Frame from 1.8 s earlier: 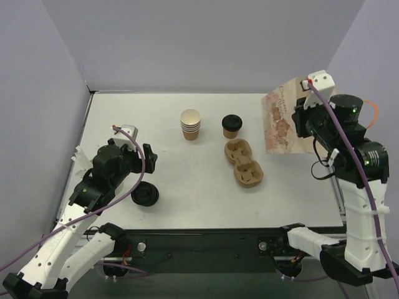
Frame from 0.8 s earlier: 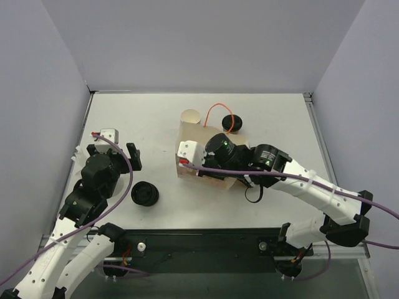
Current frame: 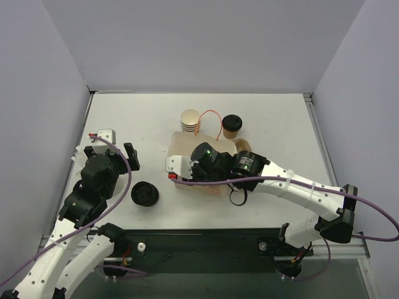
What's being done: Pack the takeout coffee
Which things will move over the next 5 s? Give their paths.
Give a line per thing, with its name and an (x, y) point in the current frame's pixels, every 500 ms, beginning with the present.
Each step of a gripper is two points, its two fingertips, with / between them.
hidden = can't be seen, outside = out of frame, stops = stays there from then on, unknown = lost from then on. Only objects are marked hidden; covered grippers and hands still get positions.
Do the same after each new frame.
brown pulp cup carrier: (244, 163) (244, 163) (244, 163) (244, 163) (244, 163) (244, 163) (244, 163) (244, 163) (244, 163) (244, 162) (250, 154)
robot's left gripper: (110, 153)/(135, 151) (111, 153)/(136, 151) (126, 140)/(150, 143) (157, 132)/(172, 137) (167, 139)/(176, 143) (167, 142)/(167, 142) (158, 143)/(169, 148) (132, 148)/(152, 152) (124, 151)/(145, 153) stops
robot's right gripper: (196, 173)/(196, 171) (192, 177)/(195, 160) (204, 165)/(215, 151) (249, 145)/(266, 143) (259, 149)/(274, 150) (254, 151)/(269, 152) (242, 158)/(253, 158) (238, 160)/(248, 159) (238, 163)/(246, 161) (240, 163)/(246, 161) (245, 153)/(251, 152)

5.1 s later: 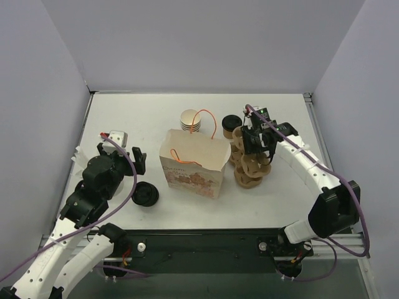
printed paper bag with orange handles: (195, 163) (195, 163) (195, 163) (195, 163) (195, 163) (198, 165) (199, 166) stops
brown pulp cup carrier: (251, 152) (247, 133) (224, 124) (200, 131) (196, 141) (199, 153) (201, 159) (203, 164) (202, 171) hidden (199, 176)
robot's left gripper: (124, 151)/(145, 153) (135, 142)/(155, 146) (144, 141)/(161, 144) (148, 145)/(162, 148) (144, 150)/(159, 151) (140, 150)/(155, 150) (141, 150)/(156, 150) (138, 151)/(154, 150) (137, 151)/(153, 150) (141, 141)/(157, 142) (159, 124)/(175, 129)
robot's right gripper: (247, 152)/(253, 150) (251, 129)/(258, 127) (220, 127)/(226, 122) (198, 136)/(202, 130) (193, 147)/(197, 141) (196, 158)/(199, 153) (198, 165)/(201, 160) (200, 171)/(204, 165) (198, 173)/(208, 160) (196, 157)/(209, 146) (208, 149)/(223, 142)

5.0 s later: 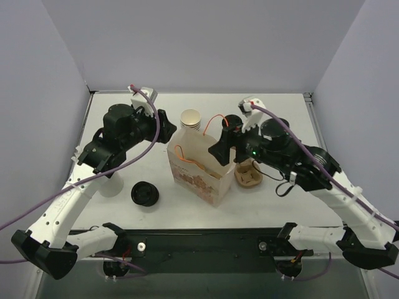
printed paper bag with orange handles: (202, 166) (202, 166) (200, 165) (197, 164) (193, 171) (193, 171) (194, 173) (195, 175) (195, 178) (195, 180) (195, 181)
brown pulp cup carrier: (199, 176) (199, 176) (199, 175) (198, 173) (197, 170) (195, 170) (192, 172) (194, 178) (194, 181) (195, 185) (195, 186)
robot's left gripper: (160, 123)/(176, 127) (166, 126)/(180, 131) (178, 137)/(179, 137) (175, 137)/(175, 137) (171, 141)/(171, 141) (170, 145)/(170, 145) (165, 156)/(165, 156) (165, 161)/(165, 161) (164, 163)/(164, 163) stops
robot's right gripper: (210, 149)/(225, 142) (238, 146)/(255, 143) (235, 143)/(253, 141) (230, 138)/(248, 136) (233, 138)/(251, 137) (227, 121)/(245, 120) (227, 117)/(245, 115) (224, 121)/(241, 117) (221, 123)/(238, 117) stops

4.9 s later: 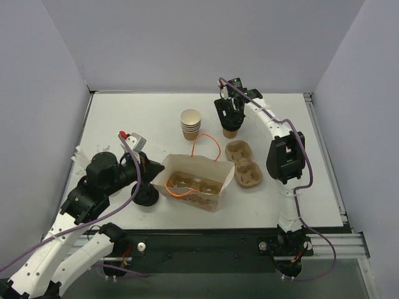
printed paper bag with orange handles: (195, 181) (195, 181) (192, 179) (192, 178) (192, 177) (191, 166) (188, 158) (187, 156) (182, 158) (179, 160) (178, 162)
brown pulp cup carrier: (195, 186) (195, 186) (194, 184) (194, 183) (194, 183) (192, 173) (188, 164) (186, 160) (183, 157) (180, 156) (179, 157)
brown coffee cup with black lid: (231, 126) (233, 125) (231, 105) (207, 123) (194, 158) hidden hidden hidden hidden hidden hidden
robot's left gripper: (164, 166)/(164, 166) (164, 163)/(164, 163) (164, 156)/(164, 156) (165, 154)/(165, 154) (165, 154)/(165, 154) (167, 141)/(167, 141) (165, 155)/(165, 155) (165, 156)/(165, 156) (160, 157)/(160, 157) (149, 162)/(156, 162) (148, 165)/(151, 165)
robot's right gripper: (223, 123)/(236, 119) (225, 122)/(238, 117) (233, 99)/(249, 94) (210, 120)/(225, 106) (192, 171)/(202, 153) (189, 174)/(197, 156) (196, 182)/(202, 165) (193, 172)/(198, 154) (191, 168)/(193, 150) (185, 177)/(185, 160) (184, 175)/(184, 158)

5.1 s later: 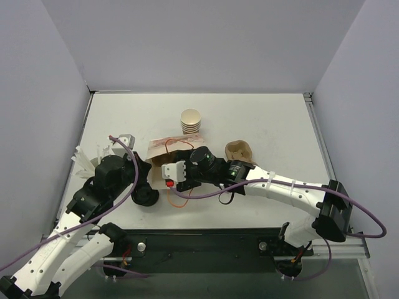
stack of paper cups: (191, 125) (191, 123) (190, 123) (190, 122) (188, 120) (188, 120) stops
robot's left gripper: (150, 165)/(150, 165) (154, 166)/(154, 166) (155, 166)/(155, 166) (157, 168)/(157, 168) (157, 168)/(157, 168) (160, 168)/(160, 168) stops
robot's right gripper: (184, 175)/(184, 158) (187, 168)/(184, 153) (189, 168)/(183, 153) (186, 165)/(180, 151) (187, 159)/(181, 145) (188, 159)/(182, 146) (188, 162)/(182, 149) (187, 160)/(182, 146) (186, 159)/(183, 145) (185, 159)/(184, 144) (187, 158)/(187, 143)

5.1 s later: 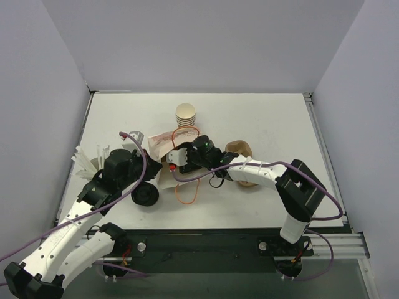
printed paper bag with orange handles: (179, 158) (179, 158) (179, 157) (182, 157) (188, 160) (191, 160) (192, 160) (193, 160) (193, 161) stops
brown pulp cup carrier: hidden hidden hidden hidden (189, 159) (191, 160) (194, 162) (196, 164) (197, 166) stops
robot's left gripper: (161, 165)/(161, 165) (161, 165)/(161, 165) (161, 164)/(161, 164) (162, 161)/(162, 161) (162, 158)/(162, 158) stops
robot's right gripper: (188, 158)/(188, 143) (188, 157)/(189, 142) (187, 157)/(189, 141) (190, 160)/(193, 141) (198, 163)/(201, 145) (203, 163)/(206, 146) (206, 168)/(210, 147) (207, 169)/(211, 150) (207, 173)/(212, 151) (207, 172)/(211, 155) (203, 173)/(205, 159)

